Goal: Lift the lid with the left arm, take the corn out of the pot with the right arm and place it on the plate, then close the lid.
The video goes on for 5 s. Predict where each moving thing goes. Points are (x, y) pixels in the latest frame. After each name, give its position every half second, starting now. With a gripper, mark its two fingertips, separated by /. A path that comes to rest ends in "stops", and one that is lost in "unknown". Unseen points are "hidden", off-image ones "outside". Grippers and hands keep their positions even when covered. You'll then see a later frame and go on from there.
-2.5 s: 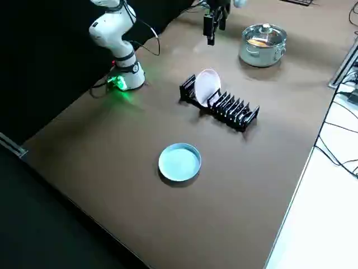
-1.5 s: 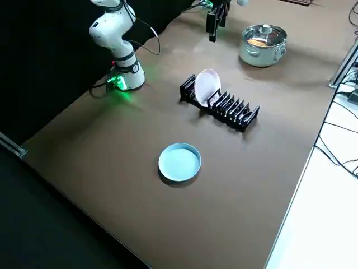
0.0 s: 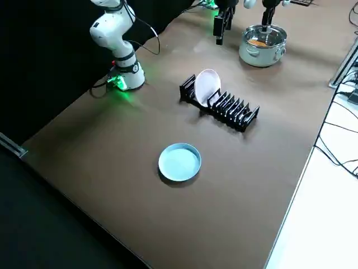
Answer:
left gripper: (219, 44)/(228, 30) (220, 46)/(228, 32) (220, 47)/(228, 32) (219, 45)/(227, 31) (220, 42)/(228, 27) (223, 37)/(231, 22) (227, 39)/(235, 24) (239, 38)/(247, 24) (256, 28)/(263, 16) (266, 24)/(275, 12) (260, 28)/(269, 17)

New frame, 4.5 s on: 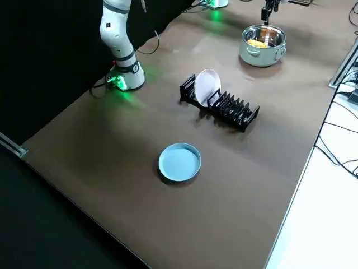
glass pot lid: hidden hidden hidden hidden hidden hidden hidden (298, 0) (291, 5) (280, 12) (272, 22)
orange corn cob: (258, 44) (258, 44) (258, 44) (258, 44) (258, 45) (261, 40) (267, 28) (273, 16) (265, 18) (250, 27) (235, 62)
left gripper: (266, 24)/(276, 12) (259, 28)/(268, 18) (258, 37)/(267, 28) (257, 47)/(266, 38) (258, 48)/(263, 42) (262, 44)/(265, 39) (270, 33)/(272, 27) (277, 23)/(279, 15) (269, 27)/(272, 18) (254, 38)/(258, 28) (236, 71)/(241, 62)
right gripper: outside outside outside outside outside outside outside outside outside (274, 10)/(276, 6) (270, 18)/(272, 14)

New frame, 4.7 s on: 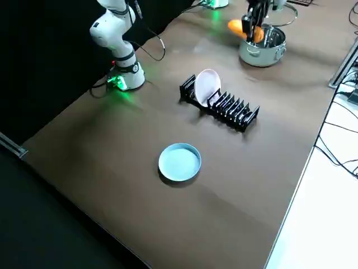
glass pot lid: (277, 14) (270, 26) (267, 31) (266, 33) stops
orange corn cob: (246, 30) (230, 78) (215, 107) (202, 128) (189, 149) (184, 157) (183, 159) (181, 161) stops
left gripper: (249, 41)/(253, 31) (230, 86)/(234, 78) (214, 116)/(219, 108) (201, 137)/(205, 130) (188, 159)/(192, 152) (183, 166)/(188, 159) (182, 169)/(186, 162) (181, 173)/(188, 161) (187, 171)/(195, 157) (199, 144)/(206, 129) (209, 93)/(218, 76)
right gripper: (274, 10)/(276, 6) (268, 21)/(270, 18) (266, 27)/(268, 23) (265, 29)/(267, 24) (265, 31)/(267, 26) (266, 31)/(268, 25) (267, 31)/(270, 23) (276, 14)/(279, 8) outside outside outside

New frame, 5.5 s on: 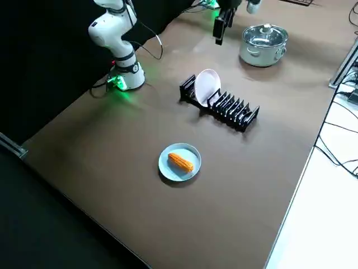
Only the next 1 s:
left gripper: (218, 45)/(229, 27) (218, 39)/(229, 23) (218, 34)/(228, 18)

